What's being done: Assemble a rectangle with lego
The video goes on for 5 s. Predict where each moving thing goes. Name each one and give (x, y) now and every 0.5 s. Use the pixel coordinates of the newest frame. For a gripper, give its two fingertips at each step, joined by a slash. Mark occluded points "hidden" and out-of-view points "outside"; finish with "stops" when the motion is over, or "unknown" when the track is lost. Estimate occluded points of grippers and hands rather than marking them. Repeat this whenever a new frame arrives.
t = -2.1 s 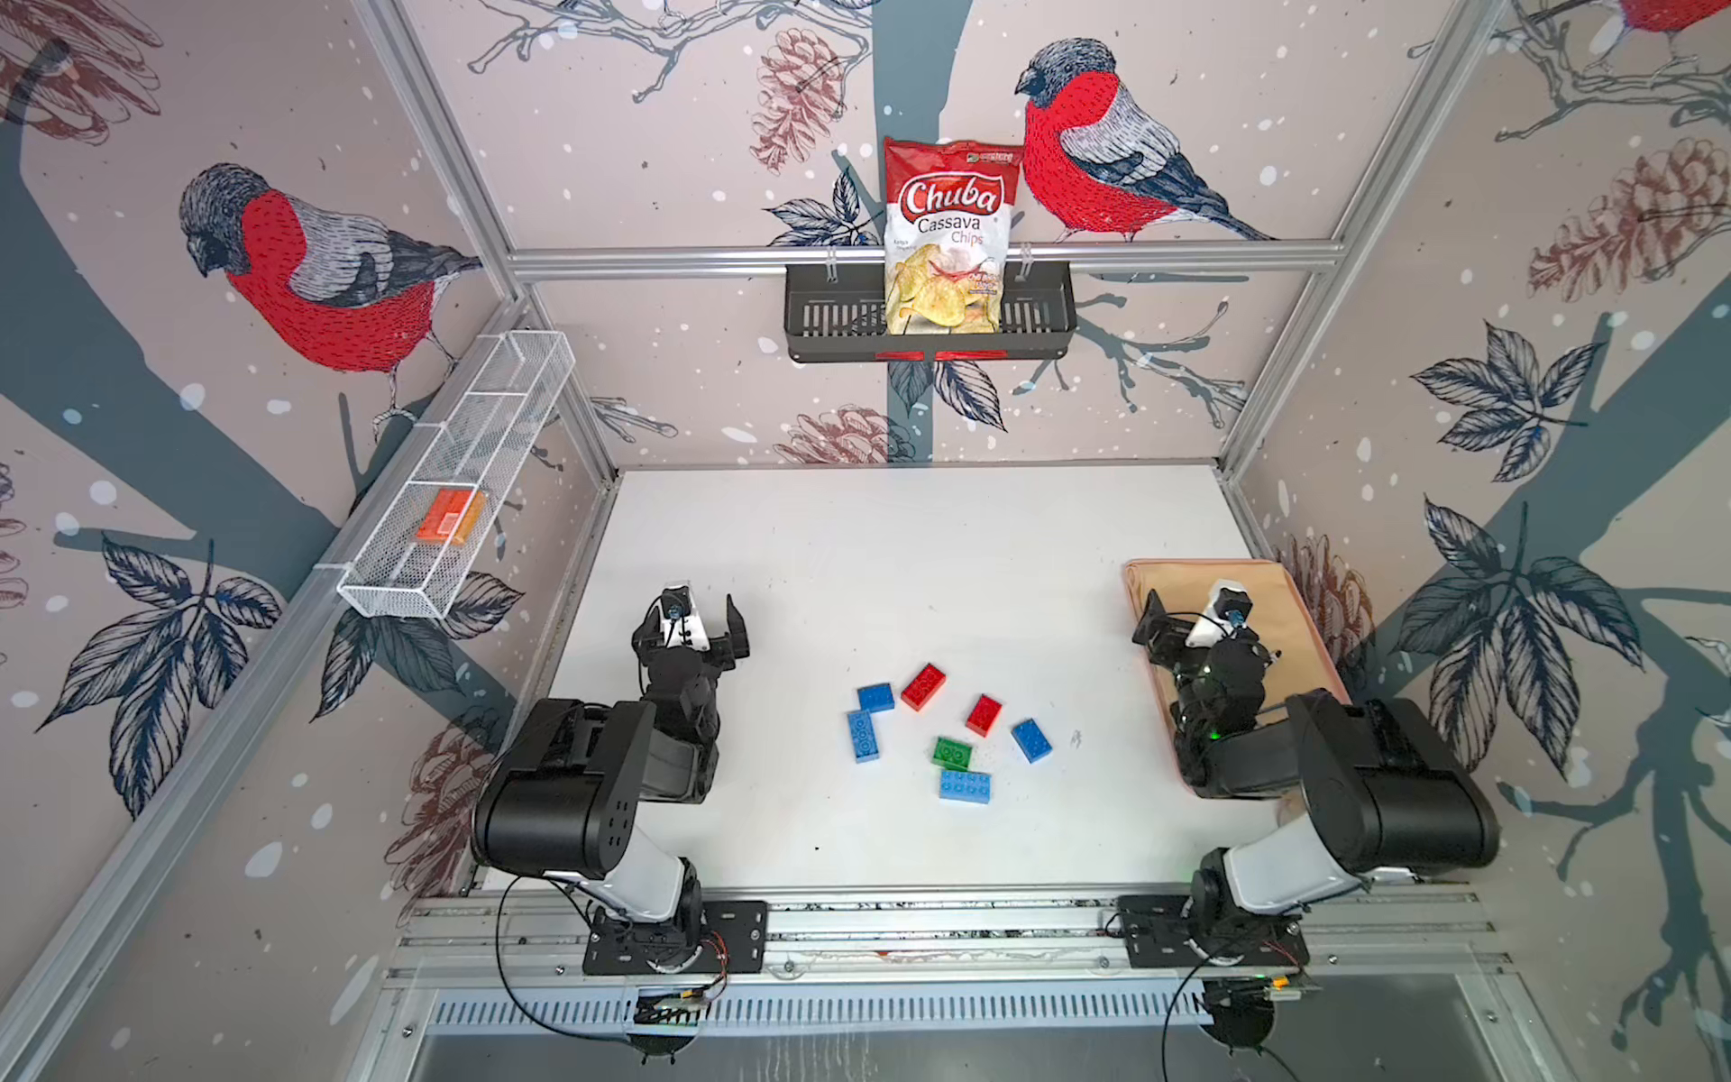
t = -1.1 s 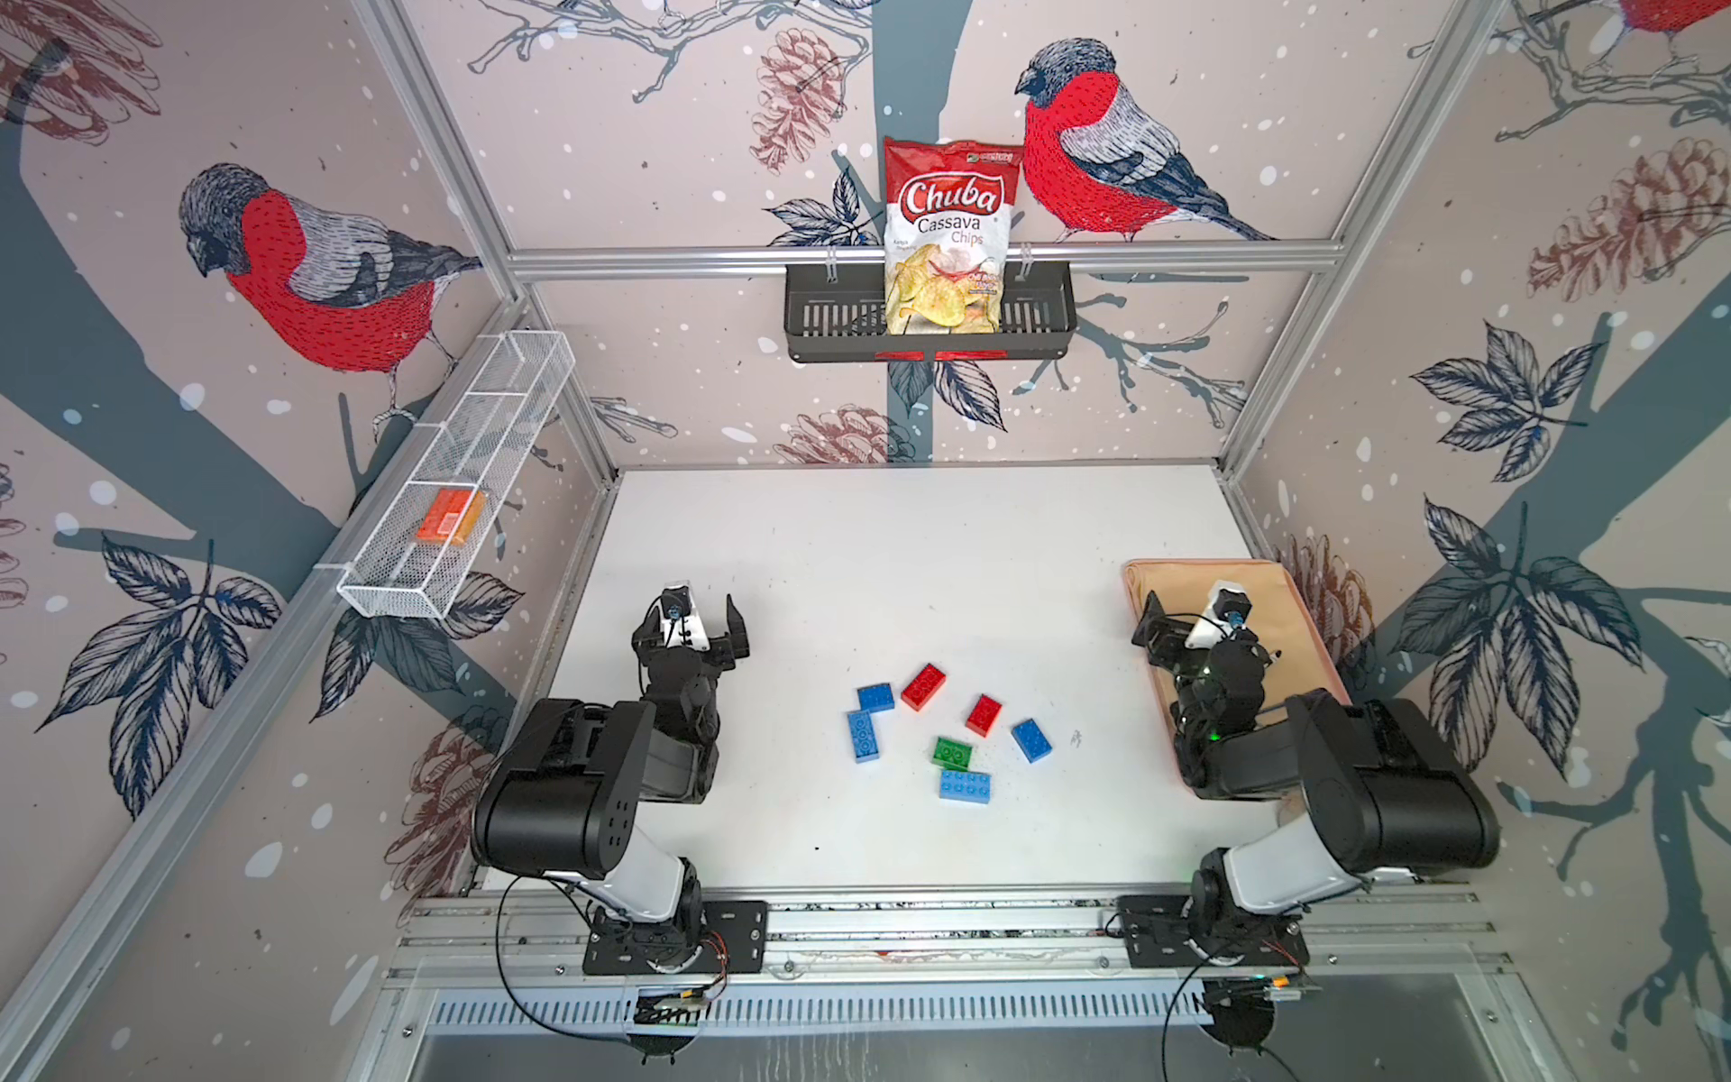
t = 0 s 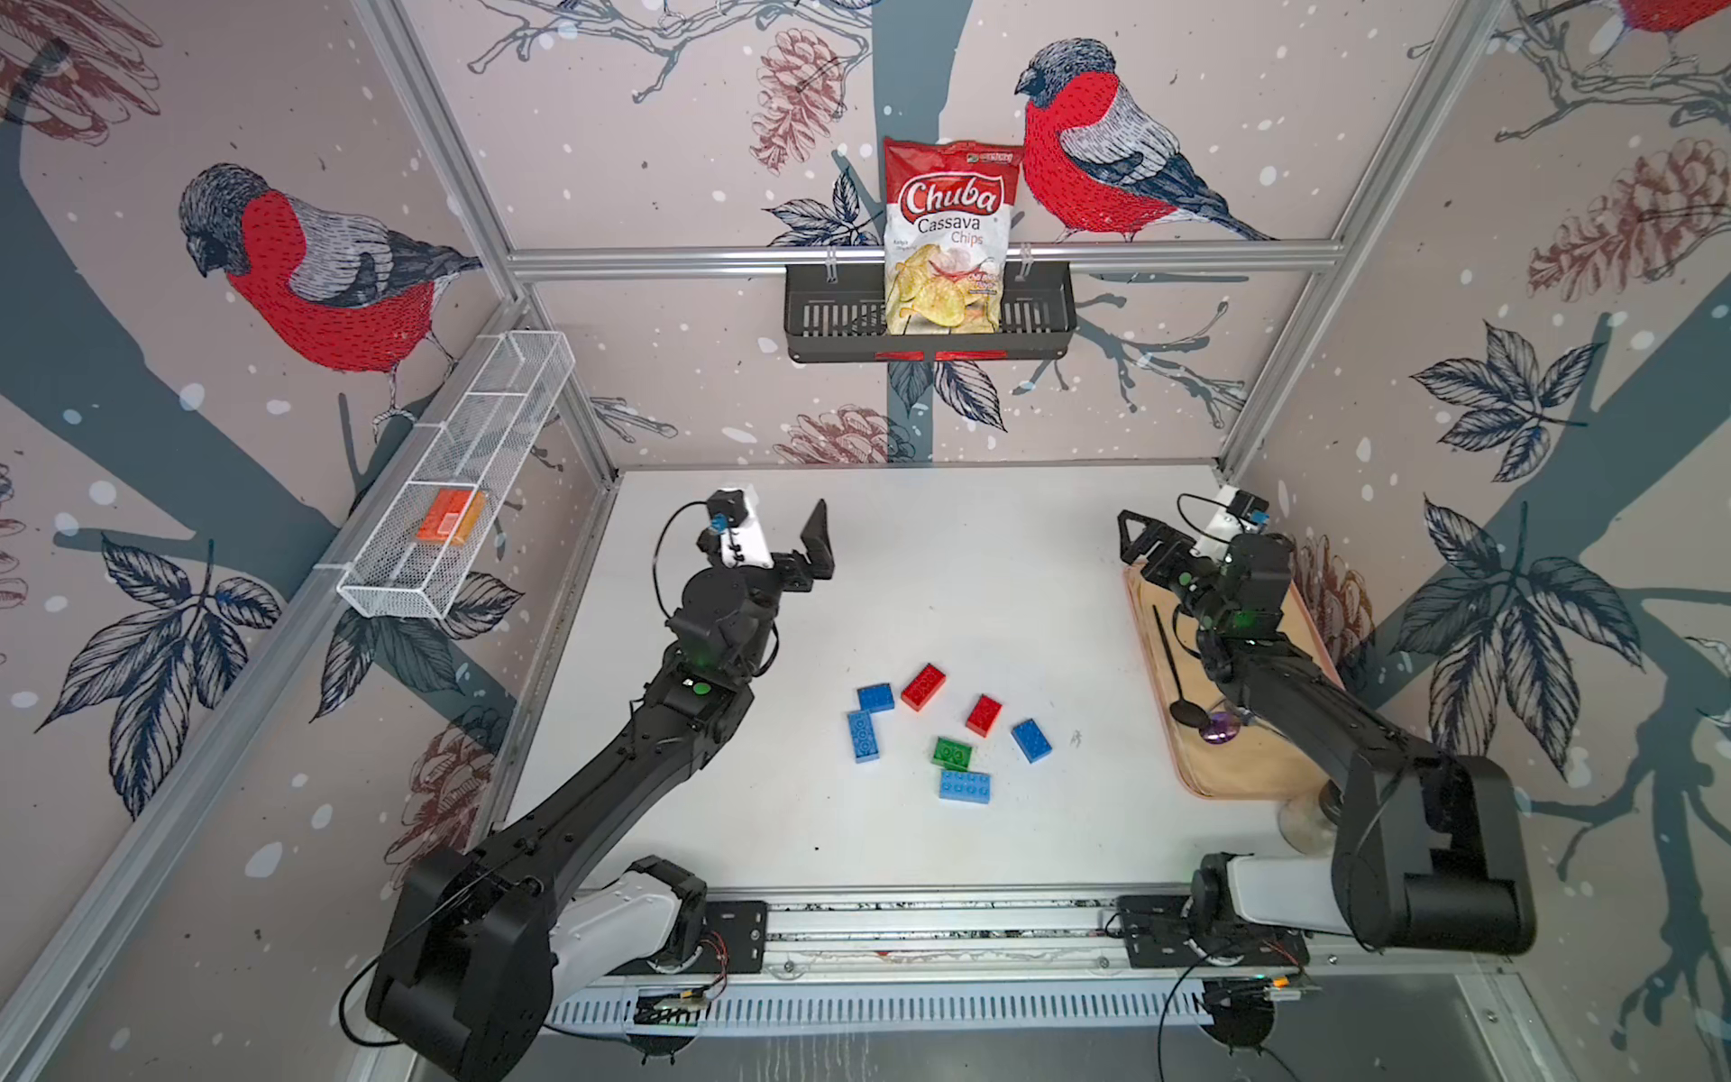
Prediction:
long red lego brick: (922, 684) (922, 684) (922, 684) hidden hidden hidden hidden (925, 602) (938, 605) stops
robot's left gripper: (747, 503)/(819, 503) (784, 507)/(859, 526) (888, 587)/(941, 636) (912, 648)/(947, 688) (920, 673)/(938, 693) (925, 681)/(933, 689) (903, 596)/(917, 605) (930, 596)/(937, 604) (940, 594)/(943, 602) stops
robot's right gripper: (1124, 515)/(1168, 537) (1159, 523)/(1191, 559) (1059, 542)/(1108, 566) (1044, 570)/(1094, 590) (1038, 574)/(1090, 594) (1033, 579)/(1086, 596) (1028, 574)/(1077, 586) (997, 570)/(1018, 562) (949, 598)/(957, 579) (945, 589)/(950, 575) (943, 583)/(945, 576)

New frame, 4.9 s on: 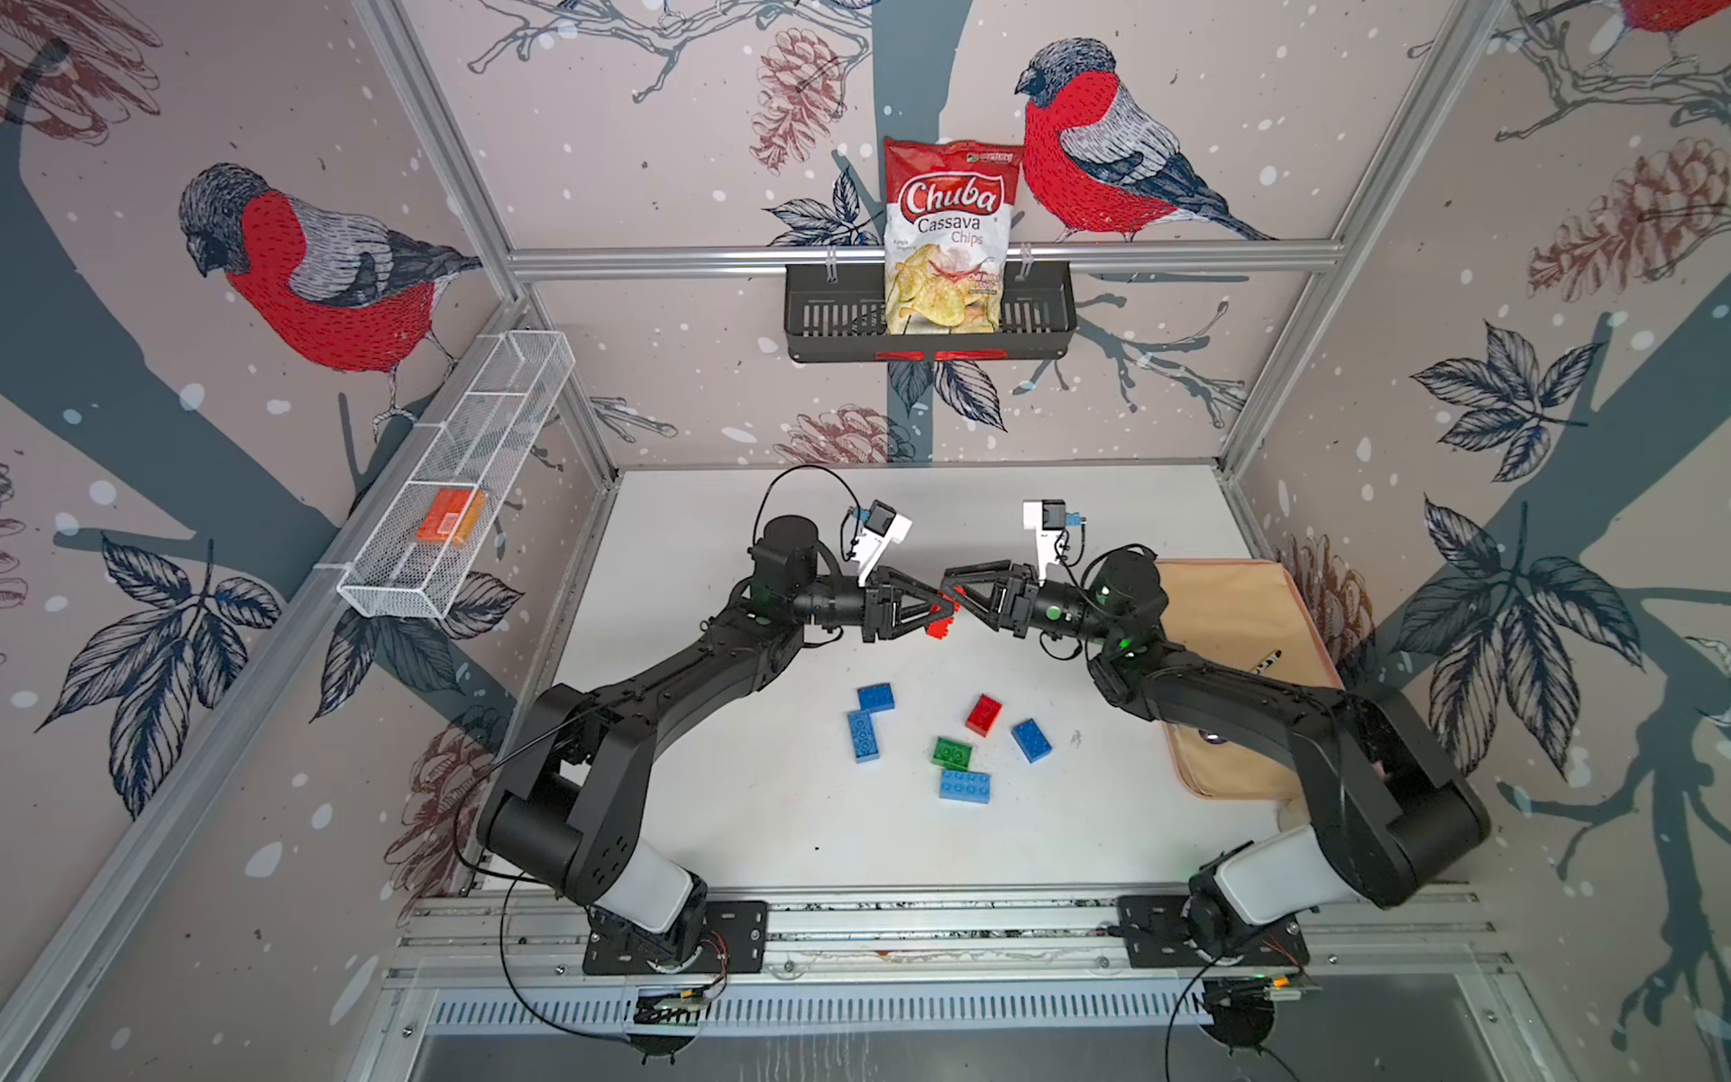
long red lego brick: (944, 609) (944, 609) (963, 573) (993, 617) (984, 644) (984, 644) hidden hidden hidden (984, 644) (984, 644)
short red lego brick: (984, 714) (984, 714) (984, 714) (984, 714) (984, 714) (984, 714) hidden hidden hidden (933, 611) (942, 601)
robot's left gripper: (947, 600)/(951, 608) (945, 597)/(950, 605) (898, 556)/(930, 580) (841, 572)/(888, 600) (846, 568)/(893, 597) (841, 567)/(902, 599) (943, 620)/(986, 664) (974, 689)/(1005, 732) (980, 707)/(994, 723) (956, 651)/(969, 662) (947, 598)/(954, 609)
robot's right gripper: (943, 583)/(946, 575) (942, 579)/(946, 573) (962, 548)/(973, 548) (983, 593)/(1002, 595) (968, 622)/(994, 620) (978, 595)/(1019, 597) (1080, 584)/(1115, 605) (1080, 588)/(1113, 610) (1080, 588)/(1113, 610) (1056, 580)/(1083, 598) (994, 576)/(1008, 567)

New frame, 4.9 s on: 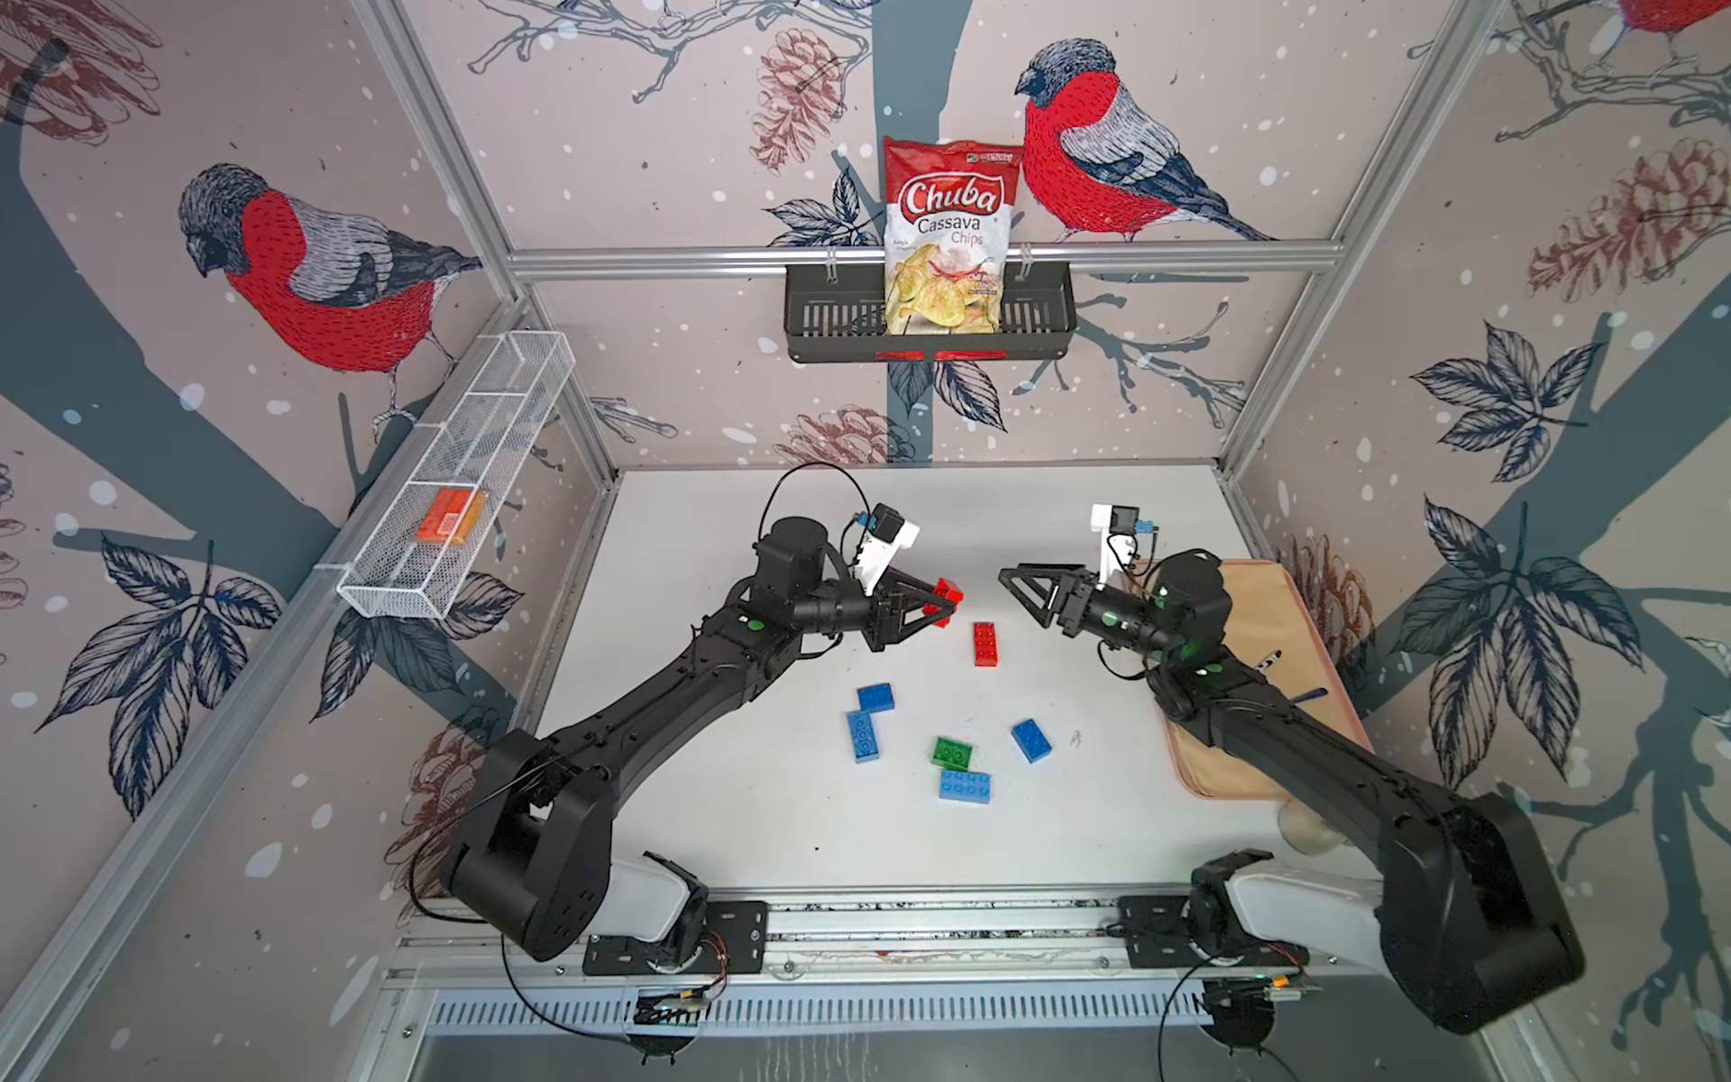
short red lego brick: (941, 601) (951, 607) (960, 615) (957, 616) (957, 612) (972, 581) (1030, 625) (1027, 645) (1024, 643) (1023, 638) (1020, 625)
robot's left gripper: (942, 595)/(950, 606) (960, 606)/(961, 615) (959, 601)/(962, 611) (958, 606)/(962, 615) (958, 605)/(961, 615) (892, 554)/(937, 587) (894, 596)/(948, 646) (910, 614)/(960, 667) (916, 614)/(965, 665) (915, 610)/(966, 659) (886, 589)/(943, 624)
robot's right gripper: (1002, 574)/(1017, 569) (965, 582)/(968, 566) (946, 595)/(949, 576) (943, 595)/(947, 582) (944, 590)/(946, 581) (958, 557)/(969, 555) (1026, 607)/(1045, 613) (1015, 627)/(1039, 632) (1008, 629)/(1041, 633) (1011, 637)/(1030, 640) (996, 604)/(1015, 606)

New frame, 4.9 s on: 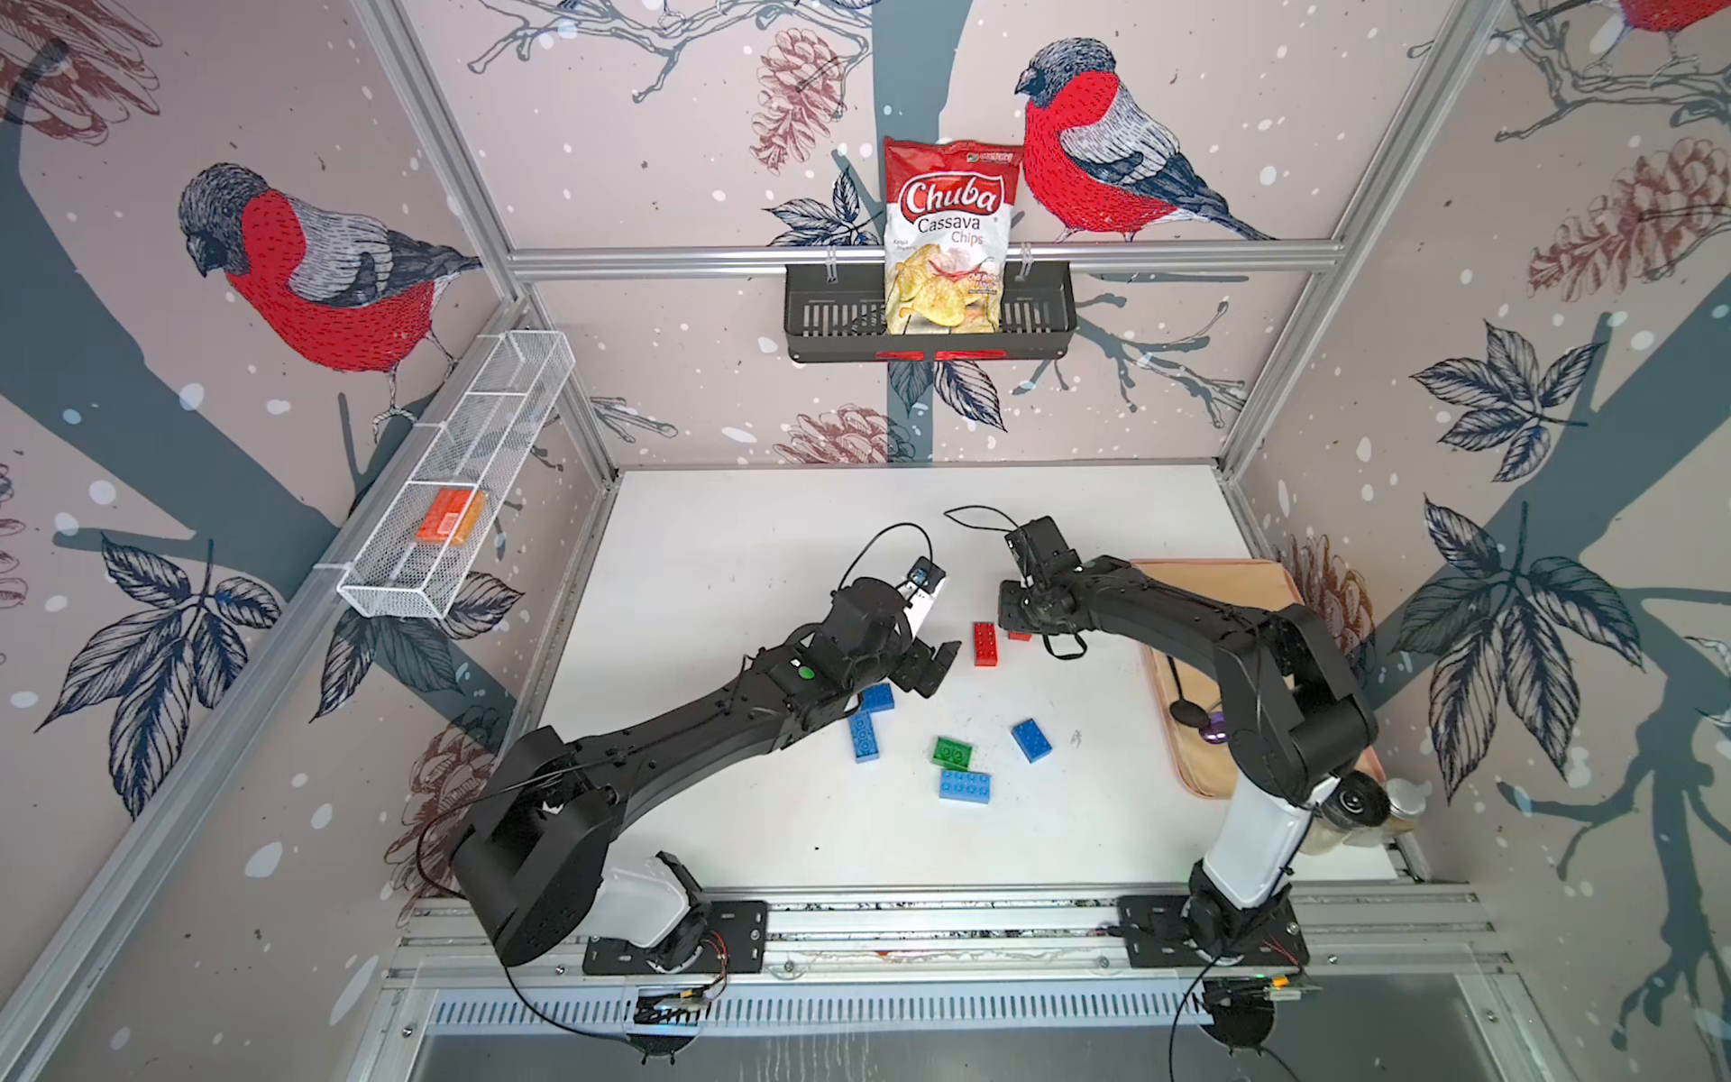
robot's left gripper: (902, 601)/(957, 644) (871, 586)/(930, 613) (864, 584)/(924, 607) (864, 584)/(924, 607) (861, 582)/(921, 604) stops
robot's right gripper: (1005, 614)/(1025, 616) (971, 610)/(991, 611) (972, 619)/(992, 620) (970, 613)/(989, 613) (968, 611)/(988, 611) (971, 615)/(991, 615) (977, 620)/(998, 622) stops

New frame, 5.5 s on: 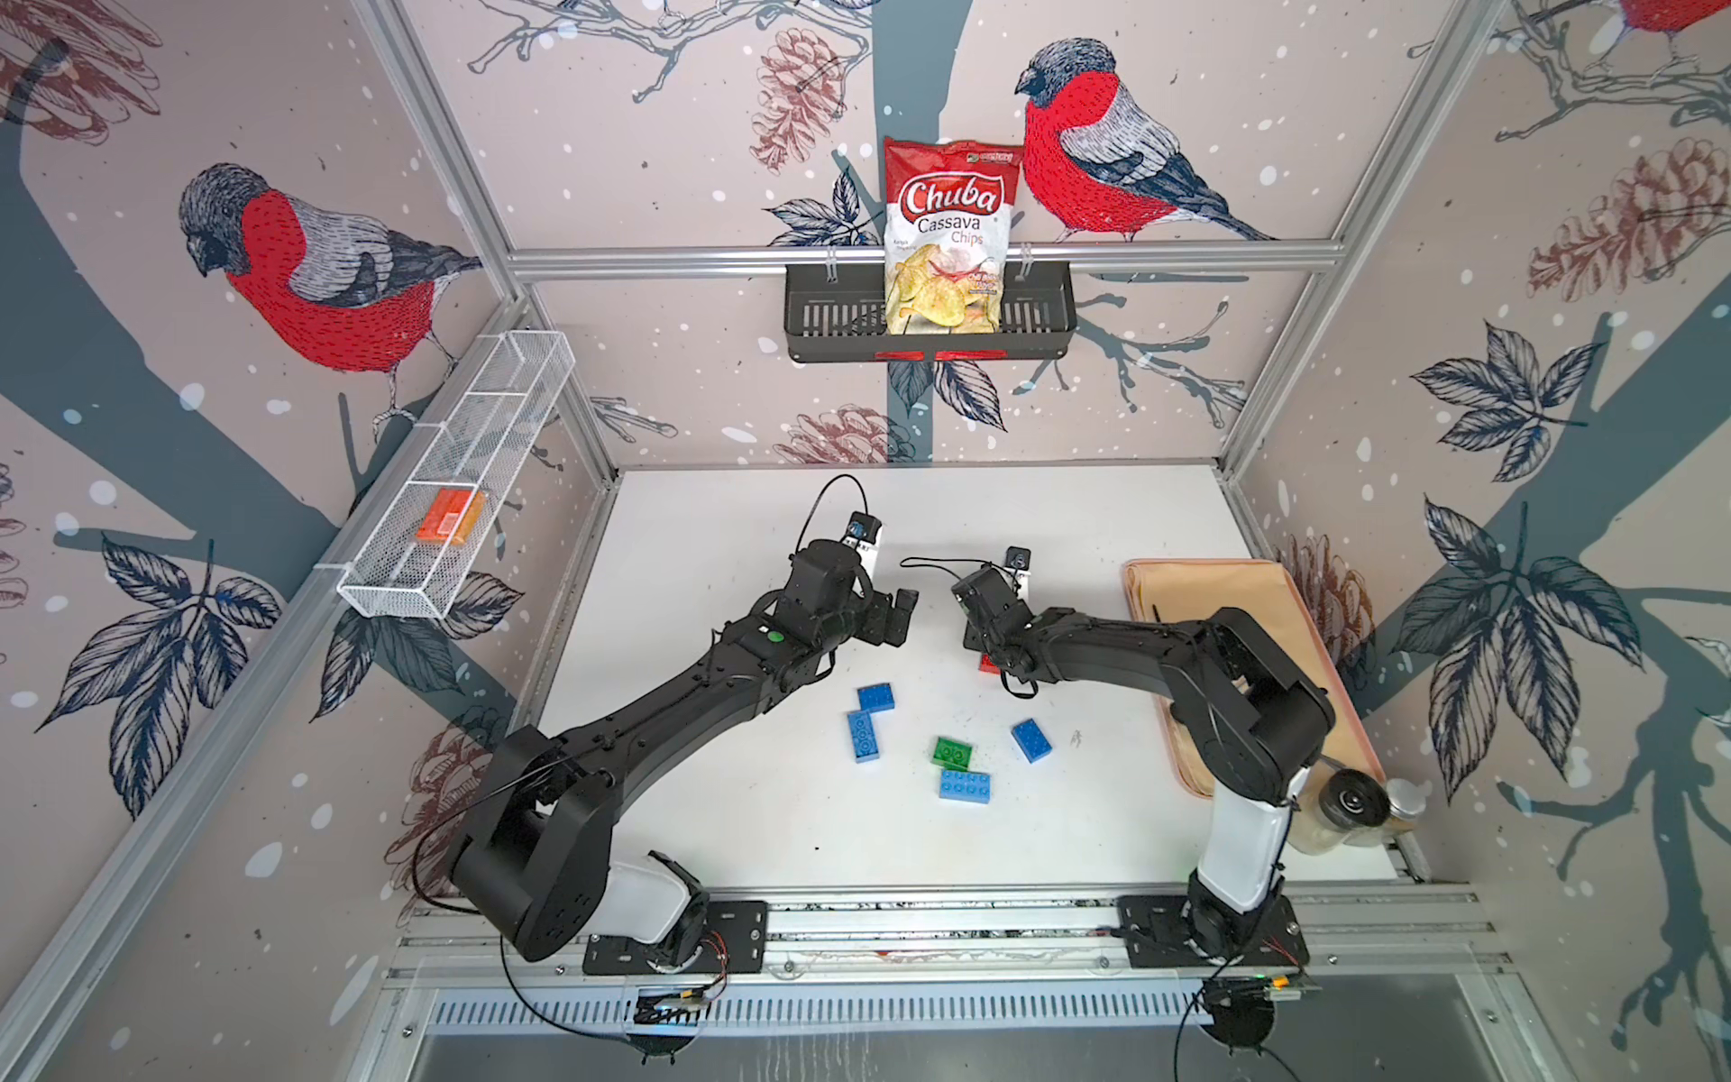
long red lego brick: (990, 652) (992, 662) (993, 660) (984, 656) (965, 641) stops
robot's left gripper: (853, 574)/(914, 595) (852, 574)/(913, 595) (836, 571)/(896, 584) (837, 574)/(896, 585) (834, 574)/(894, 585) (830, 571)/(891, 582) (829, 568)/(889, 578) (817, 572)/(878, 578) (806, 572)/(867, 574) stops
robot's right gripper: (986, 621)/(1005, 625) (981, 631)/(1018, 637) (976, 627)/(1012, 631) (972, 644)/(992, 643) (940, 620)/(958, 613) (937, 604)/(967, 591) (983, 607)/(1009, 599) (958, 592)/(969, 590) (943, 603)/(949, 602) (940, 613)/(946, 611) (943, 617)/(948, 616)

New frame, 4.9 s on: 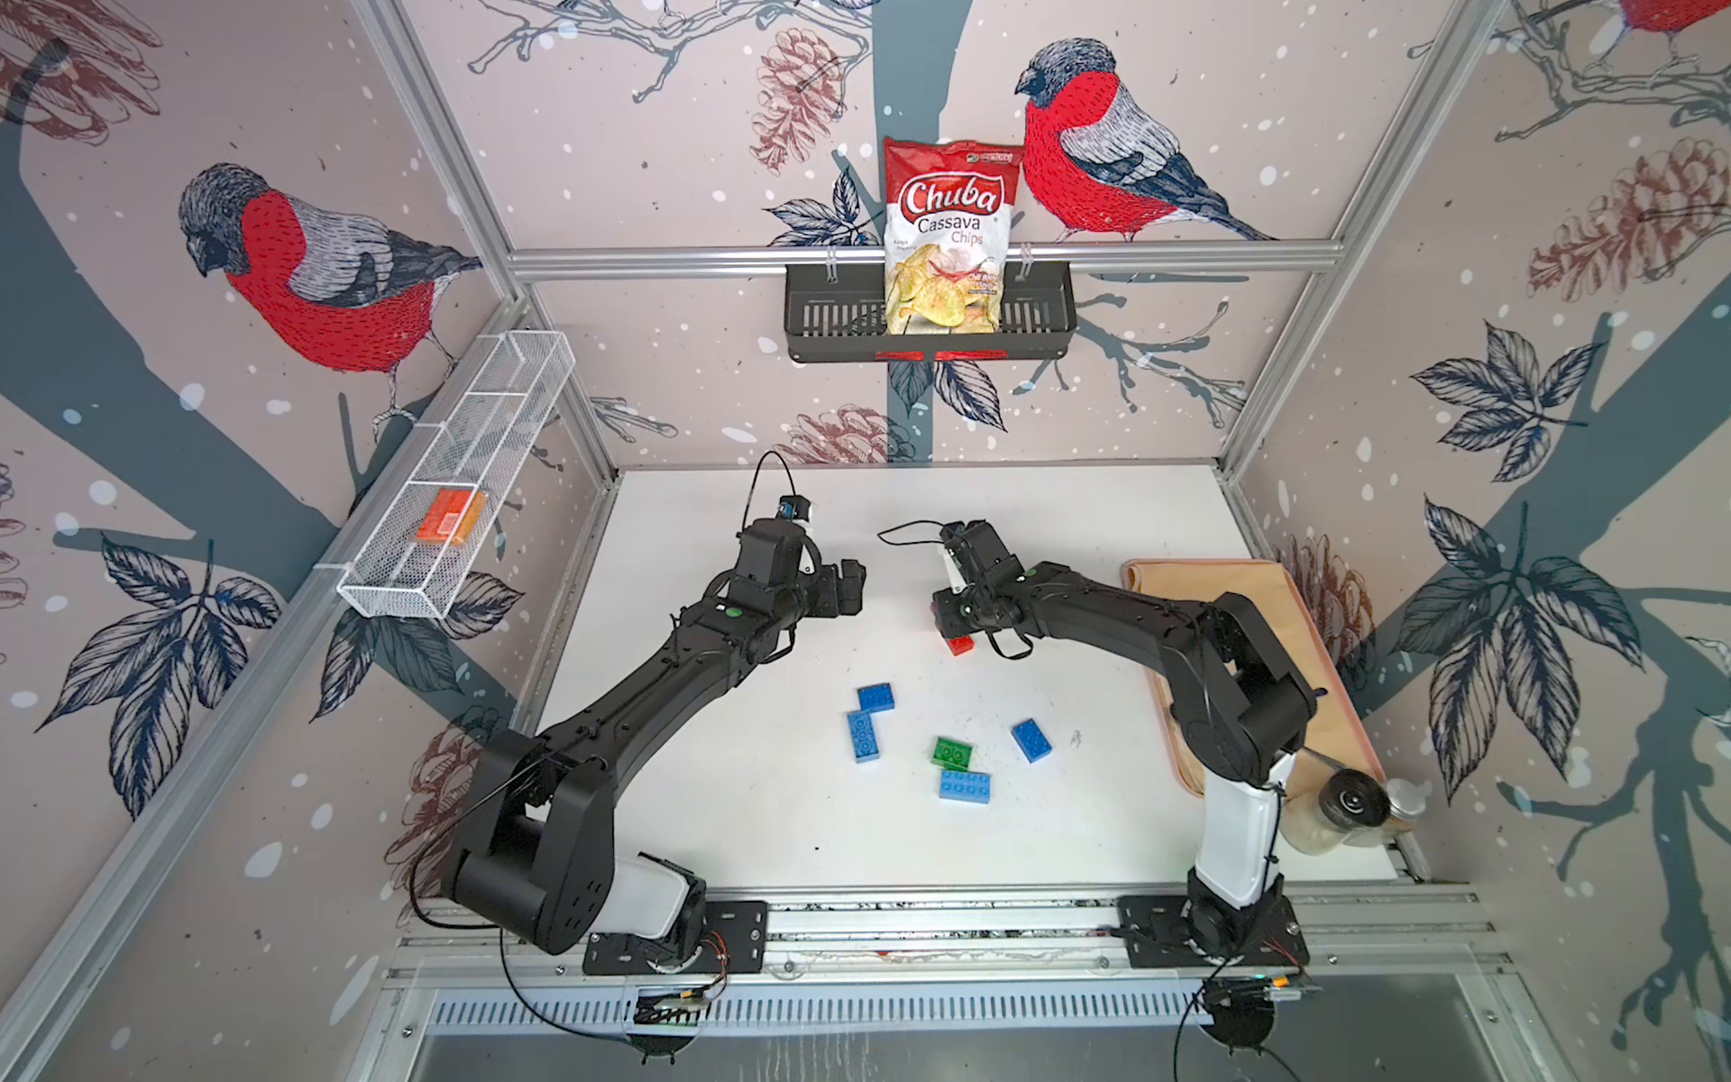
large light blue lego brick: (966, 787) (966, 787) (966, 787) (966, 787) (966, 787) (966, 787) (963, 787) (959, 784) (955, 780) (987, 709) (1012, 657)
robot's left gripper: (801, 571)/(862, 571) (799, 570)/(860, 570) (797, 569)/(858, 570) (832, 581)/(890, 591) (852, 626)/(913, 653) (851, 730)/(904, 756) (871, 768)/(915, 788) (871, 761)/(916, 781) (863, 734)/(912, 753) (875, 665)/(931, 684) (872, 589)/(931, 614)
robot's right gripper: (942, 617)/(948, 615) (943, 618)/(948, 617) (933, 608)/(960, 603) (940, 687)/(967, 667) (950, 753)/(974, 725) (944, 776)/(969, 745) (947, 805)/(977, 773) (945, 807)/(970, 779) (941, 793)/(956, 776) (962, 740)/(979, 728) (992, 644)/(1009, 635)

